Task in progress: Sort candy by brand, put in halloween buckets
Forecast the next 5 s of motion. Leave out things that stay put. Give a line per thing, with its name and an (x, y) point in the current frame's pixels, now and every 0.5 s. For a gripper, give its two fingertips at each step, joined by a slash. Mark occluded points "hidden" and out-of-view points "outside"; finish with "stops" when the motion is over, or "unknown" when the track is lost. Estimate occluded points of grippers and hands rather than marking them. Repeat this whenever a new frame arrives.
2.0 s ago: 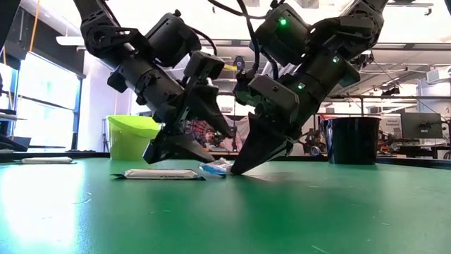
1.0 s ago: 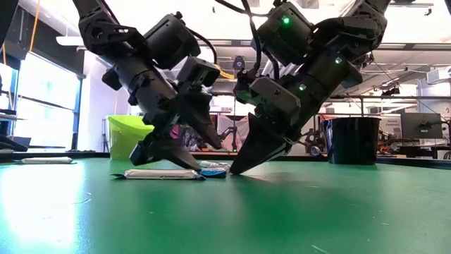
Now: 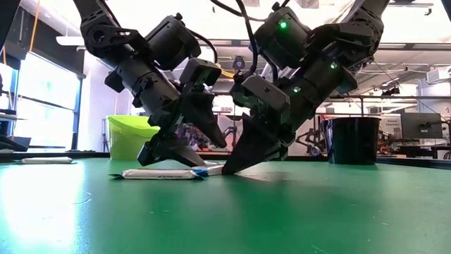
white and blue Hershey's candy bar: (208, 170) (206, 170) (199, 170) (199, 170) (198, 170) (197, 161) (196, 155) (197, 155) (192, 140) (140, 70) hidden
robot's left gripper: (208, 169)/(224, 147) (213, 148)/(227, 122) (191, 160)/(207, 140) (196, 155)/(209, 139) (188, 170)/(198, 152) (187, 168)/(193, 148) (198, 157)/(203, 135) (200, 149)/(202, 142) (199, 139)/(199, 138) (158, 71)/(158, 69) outside
robot's right gripper: (231, 191)/(231, 191) (233, 192)/(233, 192) (232, 192)/(232, 192) (225, 184)/(225, 184) (213, 172)/(213, 172) (205, 177)/(205, 177) (203, 179)/(203, 179) (204, 180)/(204, 180) (202, 169)/(202, 169) (206, 153)/(206, 153) (205, 153)/(205, 153)

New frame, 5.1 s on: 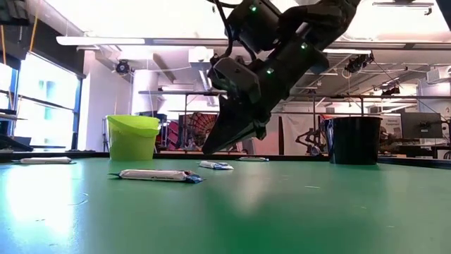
robot's left gripper: outside outside outside outside outside (9, 15)/outside (130, 32)/(134, 18) (144, 37)/(148, 24) stops
robot's right gripper: (205, 154)/(205, 154) (205, 153)/(205, 153) (205, 153)/(205, 153) (202, 151)/(208, 154) (213, 129)/(225, 137) (246, 115)/(253, 121) (267, 130)/(274, 133) (265, 150)/(276, 155) (261, 151)/(271, 156) (265, 148)/(268, 148) (267, 160)/(268, 158)

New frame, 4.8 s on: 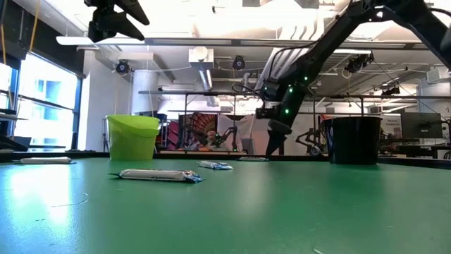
white and blue Hershey's candy bar: (253, 159) (253, 159) (251, 159) (252, 151) (246, 133) (235, 118) (231, 114) (233, 159) stops
robot's left gripper: (144, 39)/(148, 27) (144, 39)/(148, 27) (144, 39)/(148, 27) (144, 39)/(149, 26) (149, 41)/(155, 30) (152, 44)/(159, 32) (178, 53)/(188, 37) (198, 41)/(205, 21) (197, 42)/(204, 22) (196, 44)/(203, 23) (195, 46)/(202, 26)
robot's right gripper: (266, 156)/(268, 155) (262, 159)/(263, 157) (264, 164)/(265, 163) (268, 161)/(268, 161) (260, 132)/(260, 132) (248, 117)/(248, 117) (238, 79)/(238, 79) (240, 63)/(240, 63) (236, 112)/(239, 118) (227, 155)/(230, 156) (230, 166)/(233, 167)

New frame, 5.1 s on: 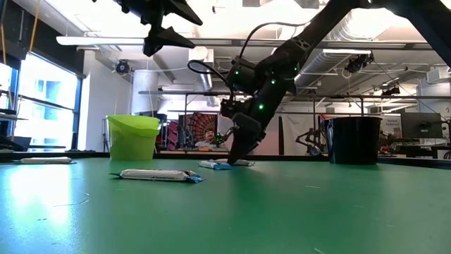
white and blue Hershey's candy bar: (234, 162) (229, 155) (218, 110) (206, 54) (208, 144) (209, 163) (209, 163) (209, 163) (209, 162) (209, 162) (208, 106)
robot's left gripper: (195, 46)/(202, 26) (192, 50)/(199, 30) (177, 28)/(183, 9) (176, 22)/(181, 3) (178, 31)/(184, 15) (171, 34)/(174, 18) (170, 26)/(172, 13) (169, 26)/(171, 12) (168, 28)/(169, 15) (167, 29)/(170, 16) (172, 44)/(173, 36)
robot's right gripper: (230, 166)/(233, 166) (230, 158)/(231, 158) (219, 125)/(219, 125) (207, 51)/(207, 51) (203, 17)/(203, 17) (226, 82)/(227, 84) (232, 135)/(233, 140) (226, 157)/(227, 158) (227, 166)/(227, 166) (229, 164)/(229, 164) (222, 116)/(222, 116)

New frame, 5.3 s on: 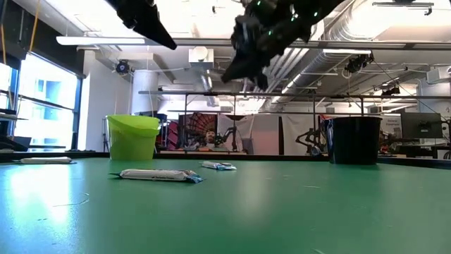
white and blue Hershey's candy bar: (208, 73) (200, 42) (192, 32) (192, 30) (189, 24) (184, 15) (183, 12) hidden hidden hidden hidden
robot's left gripper: (176, 48)/(176, 48) (193, 24)/(191, 31) (193, 22)/(190, 29) (192, 23)/(191, 28) (191, 22)/(190, 26) (190, 27)/(191, 32) (190, 25)/(191, 28) (189, 22)/(190, 24) outside outside outside
robot's right gripper: (223, 82)/(223, 82) (221, 49)/(221, 49) (212, 26)/(212, 26) (208, 18)/(208, 18) (205, 9)/(205, 9) (202, 1)/(202, 1) (203, 4)/(203, 4) (204, 3)/(205, 16) (222, 35)/(224, 50) (224, 42)/(227, 56) (225, 43)/(227, 57)

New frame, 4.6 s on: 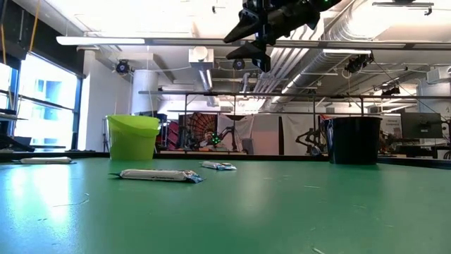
robot's left gripper: outside outside outside outside outside (63, 55)/(61, 52) (82, 112)/(80, 109) (75, 140)/(72, 141) (74, 156)/(73, 158) (70, 164)/(69, 166) (68, 165)/(67, 165)
robot's right gripper: (225, 43)/(227, 57) (225, 43)/(227, 57) (225, 44)/(227, 57) (224, 47)/(227, 59) (227, 55)/(227, 56) (229, 83)/(229, 83) (229, 79)/(229, 79) stops

